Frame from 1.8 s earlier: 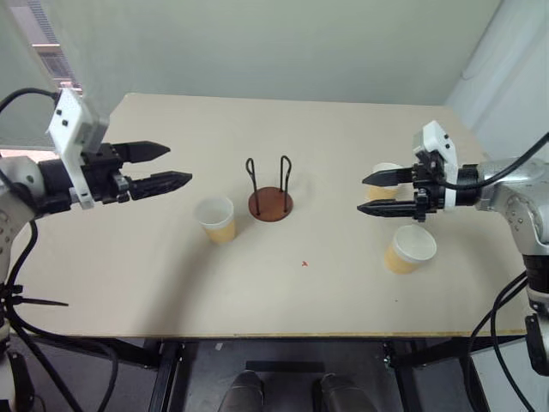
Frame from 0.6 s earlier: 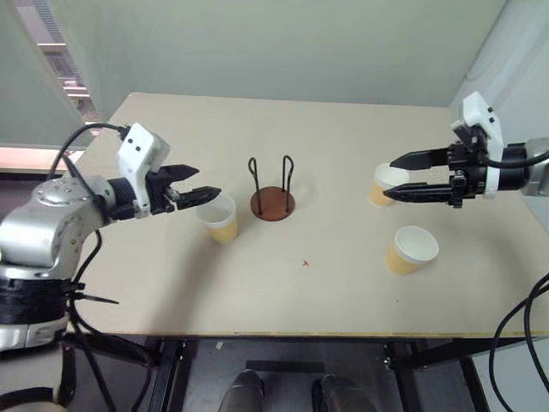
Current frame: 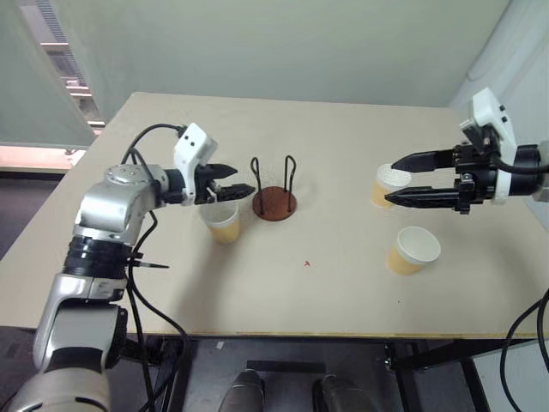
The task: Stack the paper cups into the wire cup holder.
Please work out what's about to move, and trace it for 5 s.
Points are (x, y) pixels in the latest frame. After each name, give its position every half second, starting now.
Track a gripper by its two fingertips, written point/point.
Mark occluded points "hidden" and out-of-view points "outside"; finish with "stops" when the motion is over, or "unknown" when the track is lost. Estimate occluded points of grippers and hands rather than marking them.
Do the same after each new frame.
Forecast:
wire cup holder with wooden base: (274, 193) (276, 193) (295, 189) (314, 215) (327, 244) (325, 247) (323, 247) (322, 247) (321, 247) (318, 246) (315, 245)
yellow and white paper cup: (391, 185) (393, 185) (398, 185) (400, 187) (400, 188) (399, 188) (397, 187) (397, 186) (400, 179) (377, 183) (348, 190)
yellow and white paper cup: (220, 219) (222, 219) (226, 219) (230, 218) (232, 218) (231, 218) (228, 219) (225, 220) (224, 219) (220, 219) (217, 219)
yellow and white paper cup: (413, 251) (415, 251) (421, 252) (424, 253) (425, 253) (424, 253) (422, 253) (421, 253) (421, 253) (417, 252) (413, 250)
left gripper: (238, 171)/(256, 189) (262, 174)/(277, 192) (283, 175)/(290, 183) (304, 202)/(307, 206) (307, 226)/(311, 243) (274, 199)/(283, 236) (239, 161)/(257, 199) (227, 153)/(247, 191) (220, 147)/(237, 185) (224, 161)/(235, 201) (228, 183)/(237, 224)
right gripper: (390, 167)/(383, 197) (392, 169)/(384, 199) (392, 171)/(385, 202) (402, 174)/(395, 208) (408, 178)/(403, 214) (404, 176)/(397, 211) (404, 170)/(394, 203) (400, 177)/(392, 205) (404, 175)/(398, 189) (386, 185)/(381, 196) (359, 193)/(355, 206)

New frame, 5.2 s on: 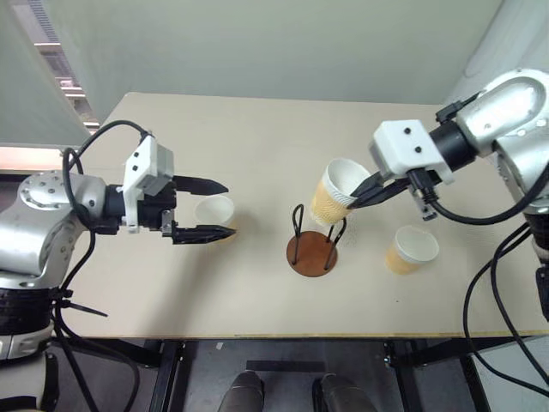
wire cup holder with wooden base: (315, 245) (315, 245) (315, 245) (315, 245) (315, 245) (315, 245) (318, 245) (324, 245) (330, 245) (334, 245) (334, 245)
yellow and white paper cup: (339, 191) (315, 239) (319, 237) (319, 237) (319, 237) (319, 237) (323, 237) (328, 237) (334, 238) (338, 238) (339, 238)
yellow and white paper cup: (216, 219) (216, 219) (218, 219) (218, 219) (219, 219) (221, 226) (227, 204) (275, 188) (309, 184) (336, 190) (343, 212)
yellow and white paper cup: (413, 250) (413, 250) (414, 251) (413, 250) (413, 250) (413, 250) (416, 251) (421, 252) (425, 253) (428, 253) (429, 254)
left gripper: (229, 191)/(237, 231) (230, 188)/(238, 227) (221, 182)/(234, 226) (209, 191)/(224, 230) (214, 209)/(226, 242) (227, 230)/(231, 238) (231, 208)/(237, 216) (276, 191)/(283, 204) (309, 185)/(316, 200) (335, 190)/(340, 205) (345, 215)/(341, 228)
right gripper: (350, 195)/(346, 208) (335, 210)/(344, 228) (371, 154)/(368, 183) (378, 168)/(383, 191) (377, 168)/(386, 197) (387, 172)/(401, 208) (401, 167)/(417, 203) (413, 177)/(425, 213) (425, 177)/(436, 216) (432, 178)/(443, 217) (437, 178)/(442, 216)

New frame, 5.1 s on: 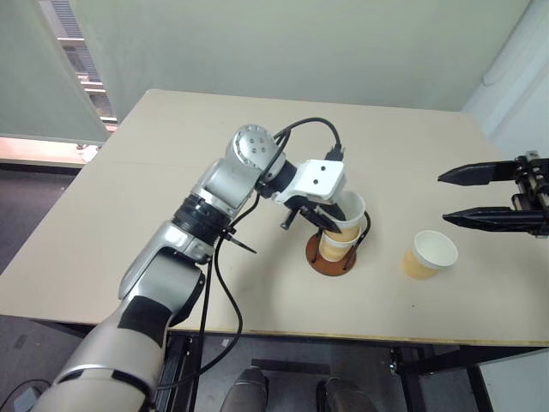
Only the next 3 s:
wire cup holder with wooden base: (335, 245) (335, 245) (333, 245) (329, 244) (323, 243) stops
yellow and white paper cup: (339, 238) (339, 238) (337, 238) (332, 237) (326, 236) stops
yellow and white paper cup: (344, 216) (342, 228) (339, 230) (334, 229) (328, 229) stops
yellow and white paper cup: (430, 254) (430, 254) (426, 253) (423, 236) (407, 183) (335, 194) (334, 208)
left gripper: (347, 220)/(341, 233) (313, 141)/(314, 182) (266, 158)/(269, 203) (257, 168)/(257, 213) (254, 177)/(253, 222) stops
right gripper: (437, 179)/(442, 216) (425, 218)/(422, 249) (421, 243)/(418, 268) (423, 237)/(418, 251) (417, 187)/(405, 201) (347, 197)/(341, 213) (340, 213)/(341, 226)

